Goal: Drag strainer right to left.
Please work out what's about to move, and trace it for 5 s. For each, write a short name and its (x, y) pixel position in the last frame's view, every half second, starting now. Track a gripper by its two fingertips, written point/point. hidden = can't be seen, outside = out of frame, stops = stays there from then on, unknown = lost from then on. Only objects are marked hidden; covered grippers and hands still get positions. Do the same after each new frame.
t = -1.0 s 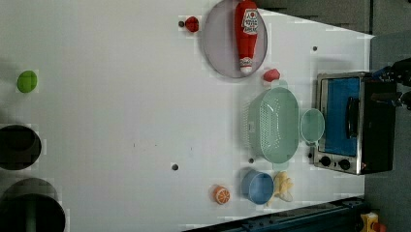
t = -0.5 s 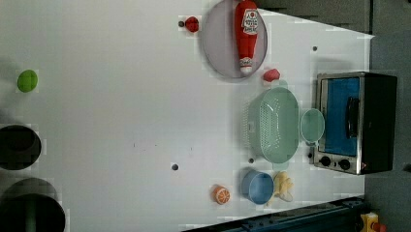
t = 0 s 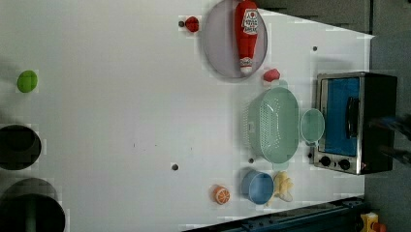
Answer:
green oval strainer: (274, 126) (274, 126) (274, 126) (270, 126) (260, 128) (251, 129) (236, 131) (215, 135) (197, 127) (181, 124) (172, 125)
black robot gripper: (369, 122)/(378, 149) (289, 119)/(301, 145) (269, 106)/(275, 132) (256, 108)/(261, 134) (244, 110)/(249, 136) (233, 112)/(238, 138) (215, 114)/(220, 141) (188, 117)/(193, 147) (170, 110)/(175, 142) (153, 105)/(157, 138) (142, 107)/(146, 140)

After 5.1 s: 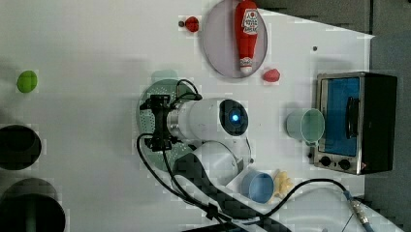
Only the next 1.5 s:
black robot gripper: (140, 108)/(144, 141) (135, 111)/(141, 144) (226, 80)/(236, 116) (292, 57)/(305, 95)

